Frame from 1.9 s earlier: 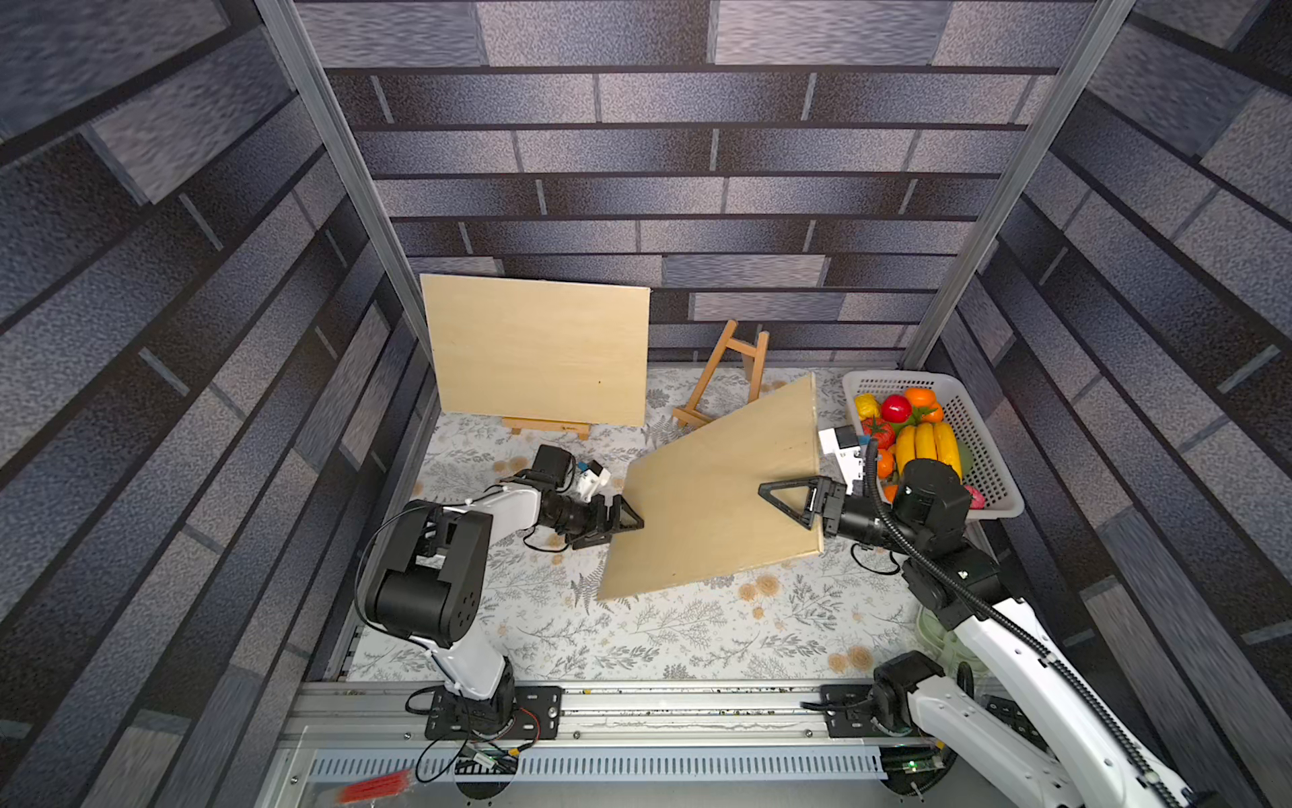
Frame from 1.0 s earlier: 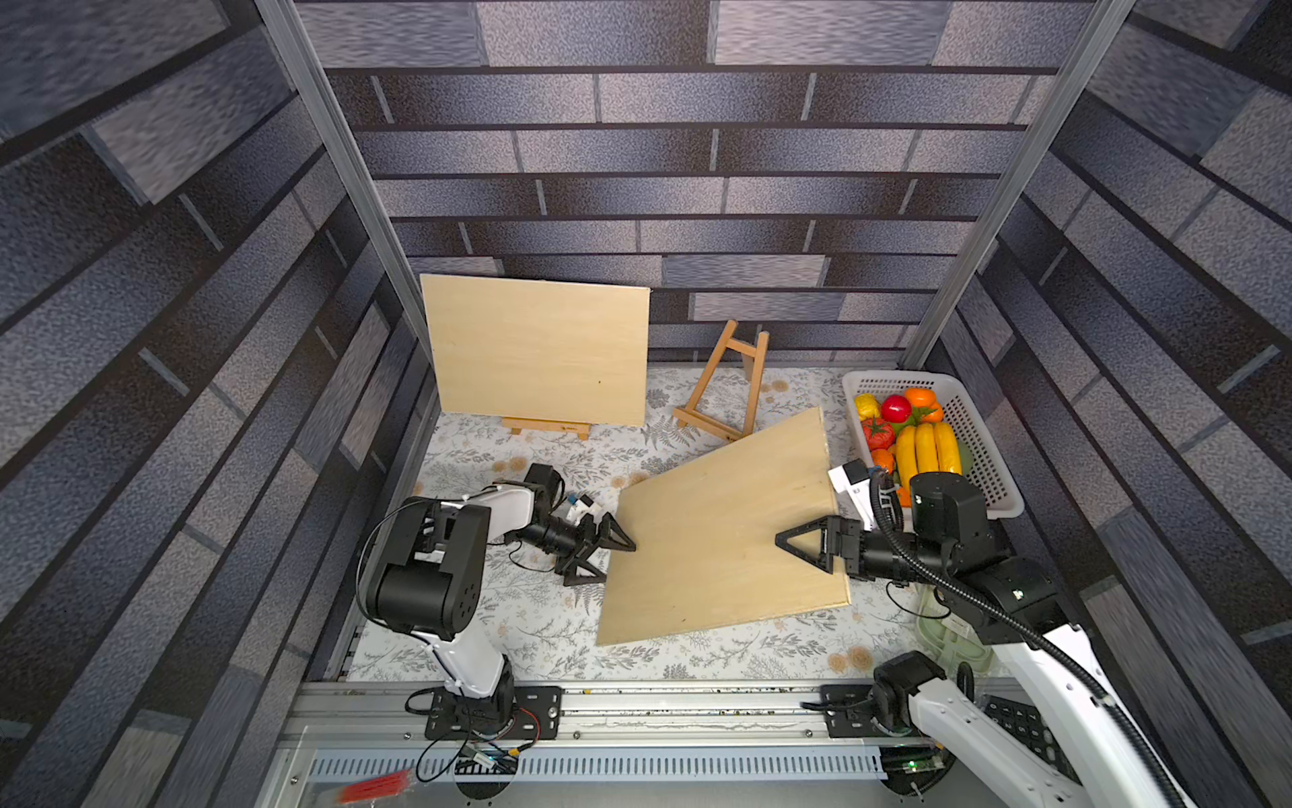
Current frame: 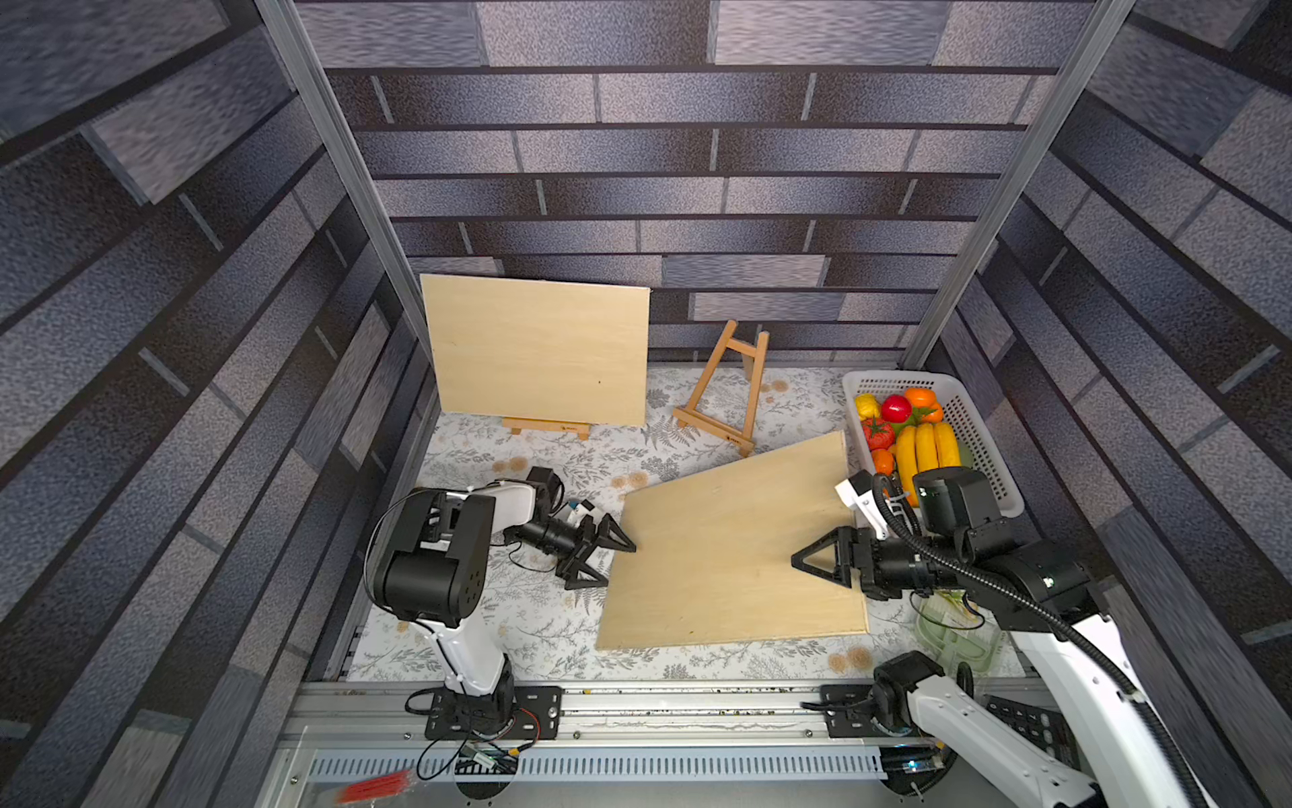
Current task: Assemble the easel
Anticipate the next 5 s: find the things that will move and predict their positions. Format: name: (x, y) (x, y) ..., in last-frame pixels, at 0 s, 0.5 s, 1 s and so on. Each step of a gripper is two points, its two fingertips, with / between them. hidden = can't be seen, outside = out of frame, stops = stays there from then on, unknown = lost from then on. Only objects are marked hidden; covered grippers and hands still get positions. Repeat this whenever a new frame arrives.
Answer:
light plywood board: (737, 545) (735, 543) (735, 560) (743, 547) (769, 485) (781, 469) (771, 450) (758, 434) (744, 436) (725, 438) (716, 437)
robot's left gripper: (609, 584)/(636, 551) (608, 584)/(635, 551) (598, 576)/(625, 542) (591, 553)/(614, 518) (573, 527)/(589, 488) (593, 531)/(609, 493) (628, 499)/(643, 463) (641, 451)/(647, 419) (630, 407)/(629, 394) (604, 394)/(602, 389) (596, 392)/(594, 388)
robot's right gripper: (793, 562)/(815, 572) (800, 565)/(811, 570) (815, 575)/(818, 576) (822, 566)/(825, 567) (830, 512)/(833, 515) (840, 496)/(844, 499) (842, 482)/(845, 485) (832, 467)/(833, 470) (824, 480)/(825, 482) (812, 480)/(813, 483) (808, 476)/(812, 480)

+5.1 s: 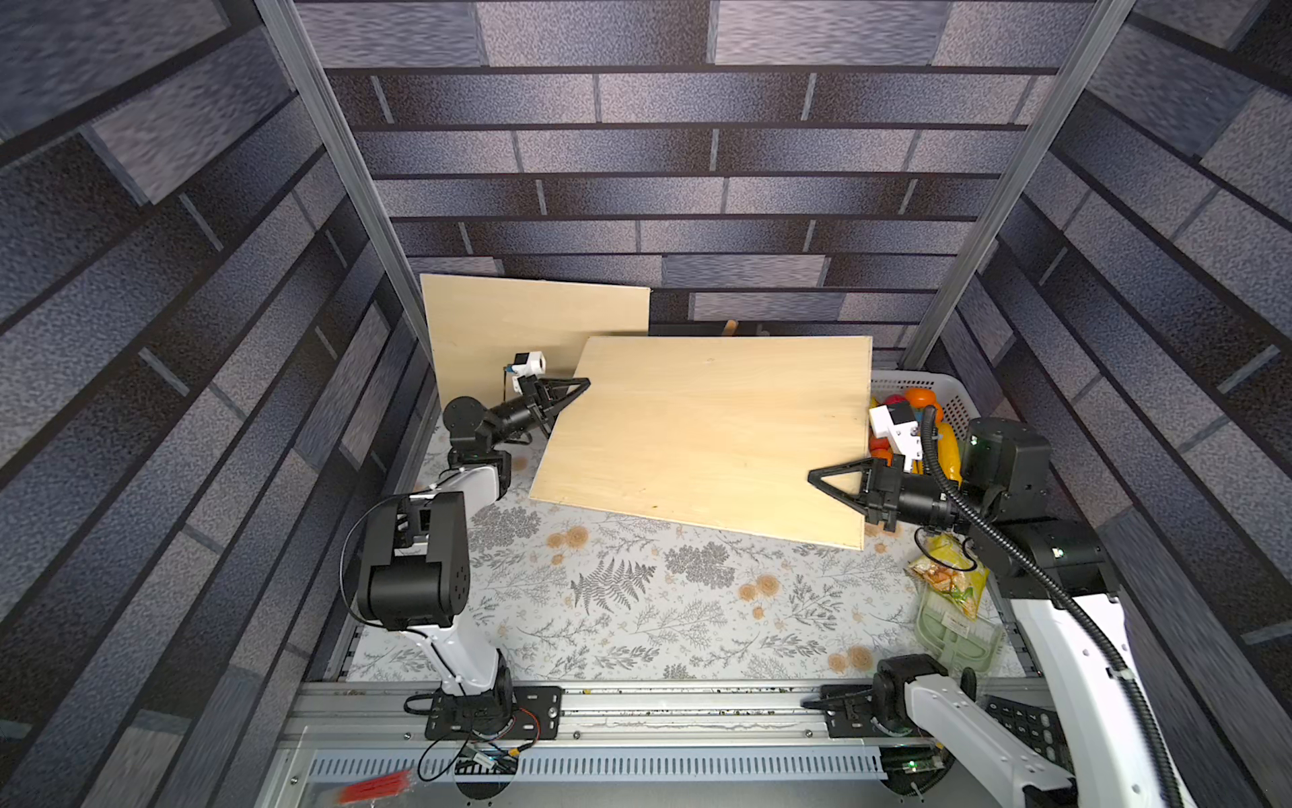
light plywood board: (715, 436) (711, 444) (693, 452) (686, 448) (686, 433) (688, 423) (690, 424) (702, 433) (711, 428) (711, 426) (719, 396)
robot's left gripper: (592, 388)/(591, 385) (587, 391)/(586, 388) (571, 407)/(570, 405) (569, 407)/(569, 405) (564, 401)/(563, 399) (559, 402)/(558, 399) (561, 413)/(560, 410) (570, 416)/(568, 412) (571, 420)/(570, 418) (569, 417)/(568, 414) (565, 413)/(560, 398)
robot's right gripper: (808, 480)/(809, 482) (804, 503)/(805, 503) (779, 507)/(784, 502) (780, 498)/(789, 493) (793, 441)/(802, 437) (799, 419)/(802, 419) (805, 405)/(797, 413) (816, 403)/(809, 412) (820, 385)/(817, 392) (819, 384)/(819, 386) (832, 365)/(831, 365)

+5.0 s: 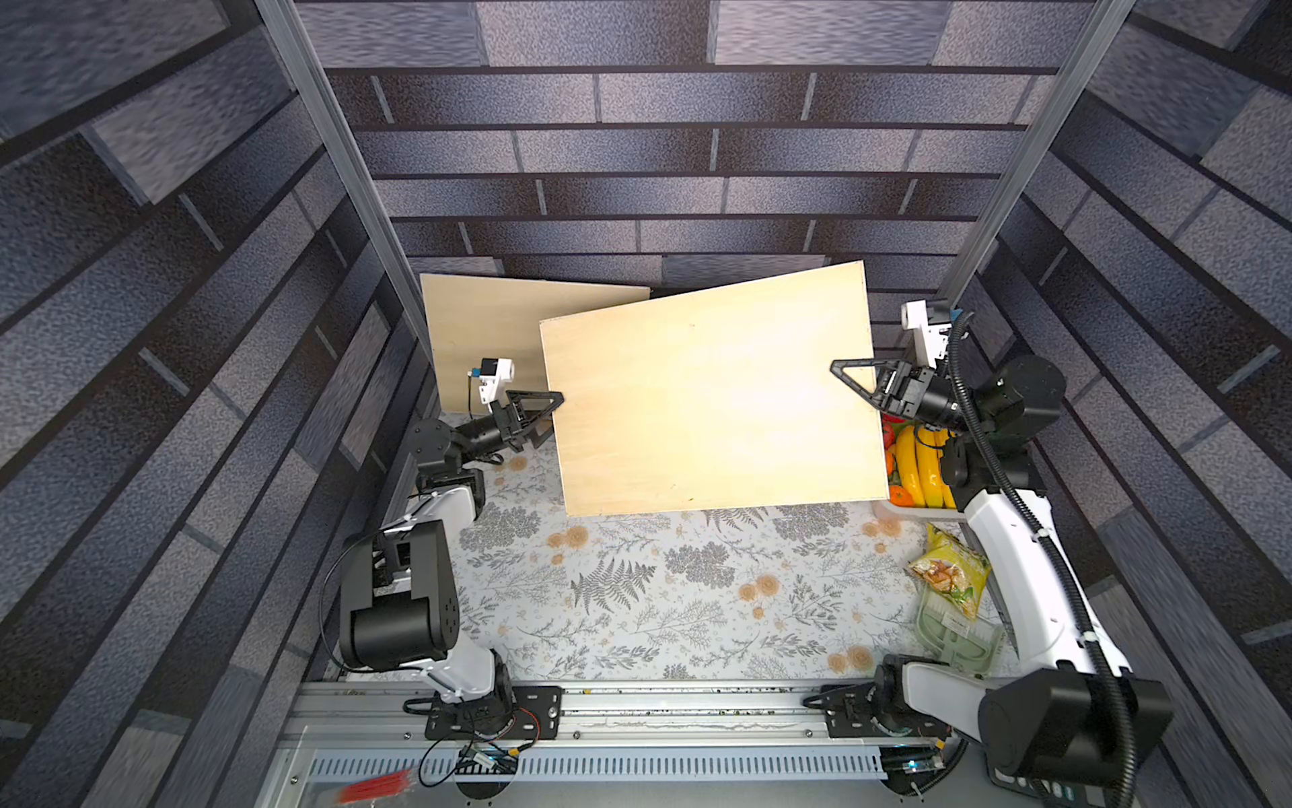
light plywood board: (719, 396) (729, 389) (760, 347) (808, 289) (817, 290) (828, 304) (821, 317) (815, 343) (810, 366) (784, 383) (782, 384)
robot's left gripper: (565, 413)/(560, 398) (515, 408)/(508, 390) (521, 419)/(514, 399) (536, 431)/(529, 410) (547, 436)/(541, 415) (550, 437)/(545, 417) (559, 438)/(552, 418) (562, 443)/(556, 421) (567, 446)/(560, 423) (574, 452)/(568, 428) (577, 454)/(571, 430)
robot's right gripper: (832, 365)/(831, 365) (842, 376)/(841, 377) (879, 351)/(878, 353) (922, 309)/(920, 312) (926, 306)/(925, 308) (927, 329)/(926, 331) (922, 335)/(921, 336) (906, 365)/(906, 366) (900, 377)/(900, 378) (866, 392)/(867, 391) (859, 392)/(861, 392)

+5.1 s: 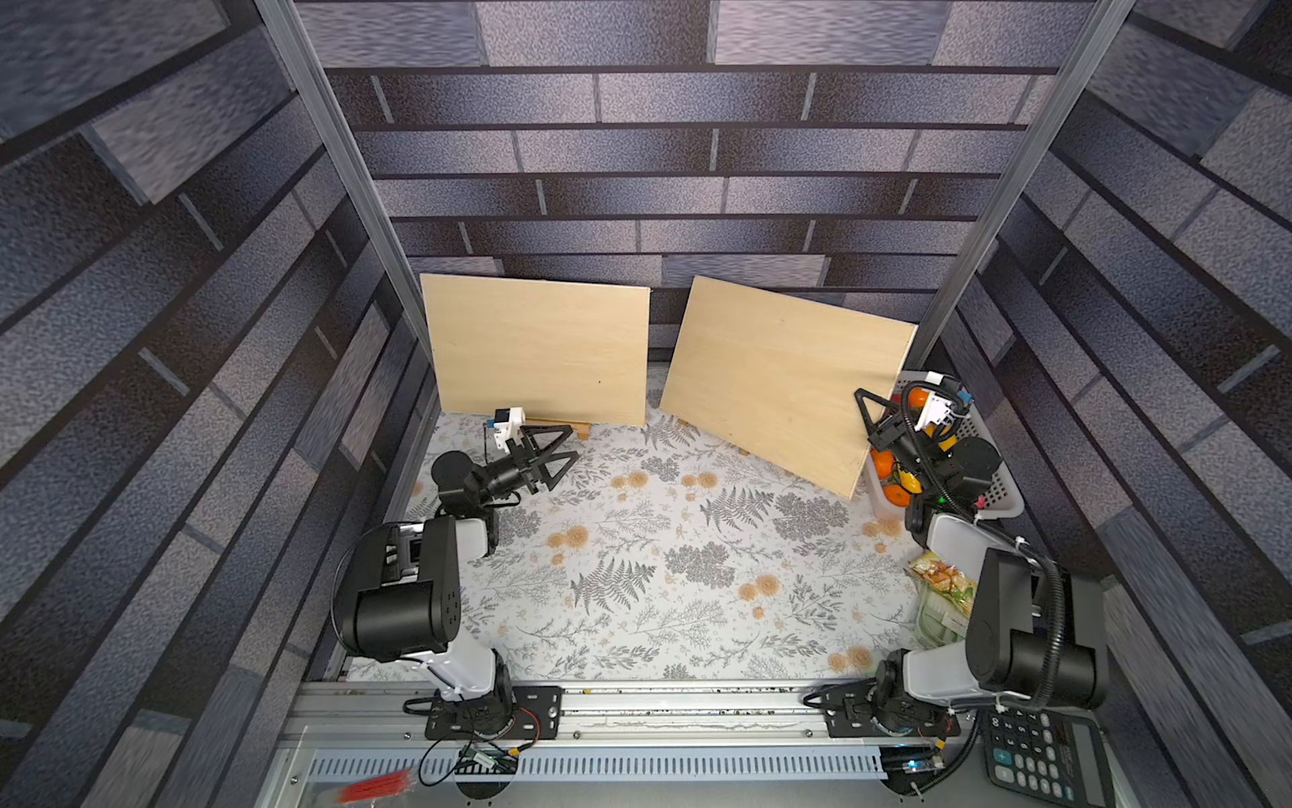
robot's left gripper: (577, 454)/(571, 430) (577, 454)/(571, 430) (578, 459)/(572, 434) (579, 462)/(573, 436) (580, 461)/(574, 436) (580, 460)/(574, 435) (579, 457)/(574, 432) (572, 447)/(568, 424) (553, 447)/(560, 421) (541, 479)/(577, 458) (536, 485)/(575, 464)
robot's right gripper: (859, 389)/(861, 389) (857, 380)/(858, 380) (853, 377)/(856, 377) (843, 402)/(849, 400) (840, 408)/(852, 403) (836, 412)/(868, 401) (857, 411)/(885, 416) (903, 413)/(938, 434) (893, 457)/(931, 504) (894, 453)/(937, 498) (884, 446)/(925, 489)

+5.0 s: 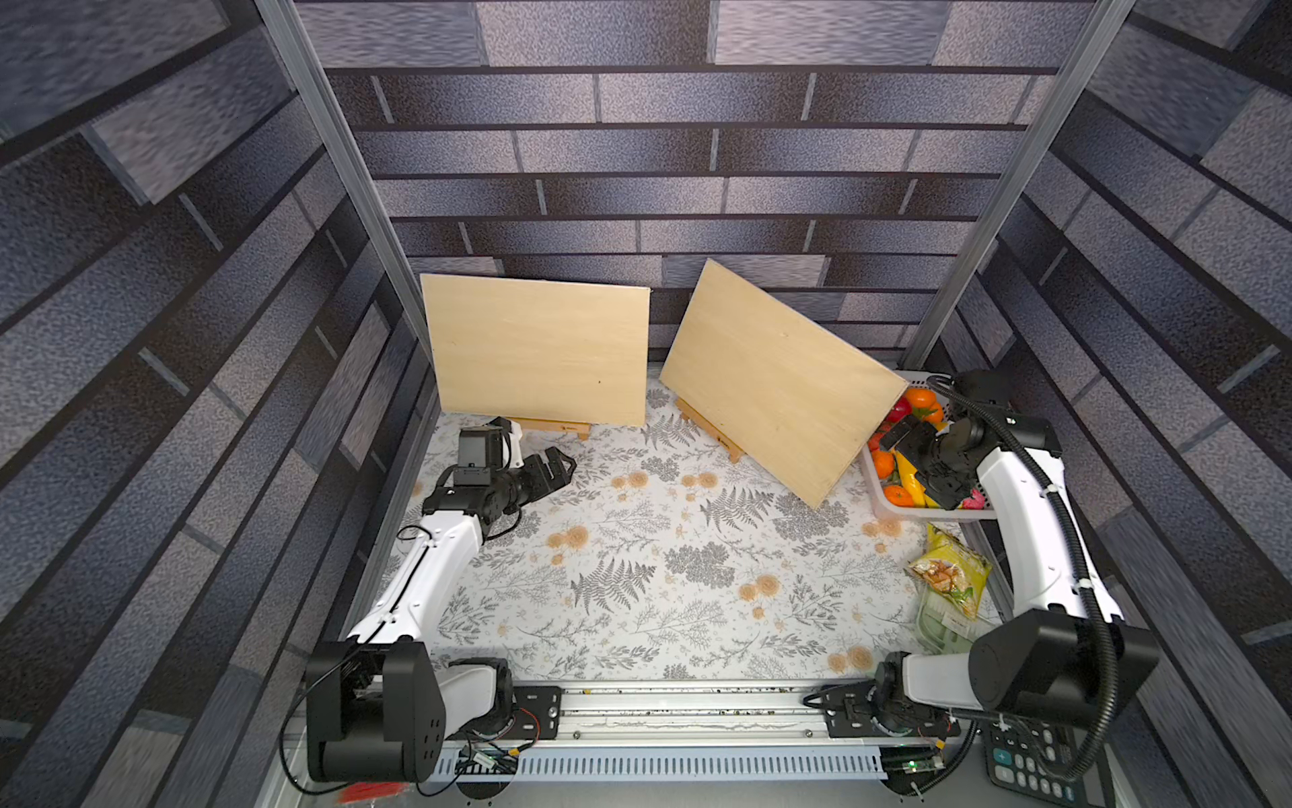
light plywood board: (779, 380) (777, 378) (773, 376) (768, 372) (762, 368) stops
robot's left gripper: (536, 485)/(575, 464) (534, 481)/(572, 461) (532, 482)/(571, 461) (530, 484)/(569, 463) (527, 484)/(567, 463) (524, 483)/(565, 462) (523, 483)/(564, 462) (506, 486)/(546, 463) stops
robot's right gripper: (885, 447)/(927, 489) (870, 436)/(907, 476) (860, 434)/(893, 475) (852, 429)/(883, 469) (844, 422)/(874, 461) (839, 416)/(867, 455) (843, 414)/(872, 452) (874, 423)/(909, 453) (861, 430)/(892, 457) (825, 419)/(856, 441) (817, 438)/(849, 461)

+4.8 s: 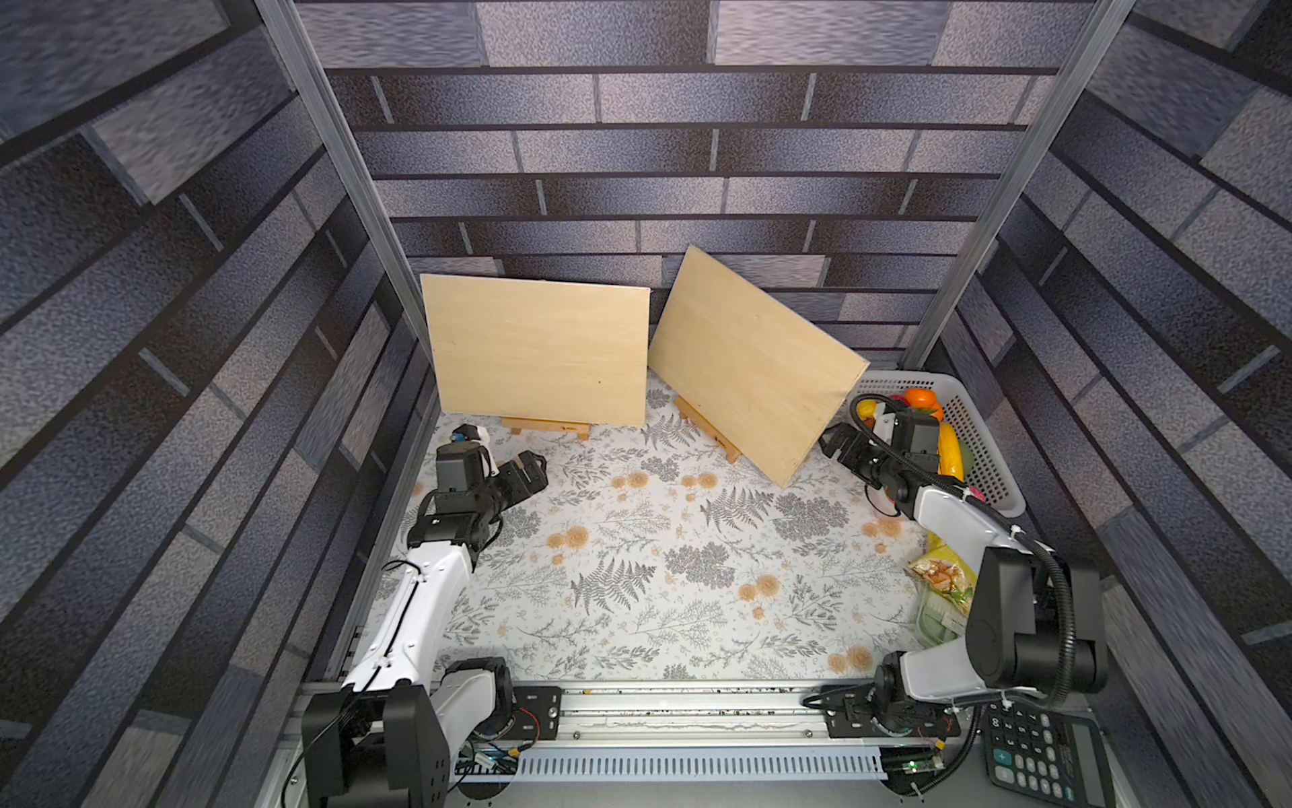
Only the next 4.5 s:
robot's left gripper: (503, 483)/(544, 461) (501, 485)/(543, 464) (501, 497)/(544, 476) (500, 496)/(543, 476) (499, 490)/(544, 475) (484, 476)/(529, 463) (469, 482)/(513, 468) (483, 478)/(527, 469) stops
robot's right gripper: (820, 433)/(852, 456) (806, 448)/(838, 470) (798, 454)/(832, 476) (801, 455)/(838, 470) (805, 476)/(845, 479) (810, 472)/(853, 471) stops

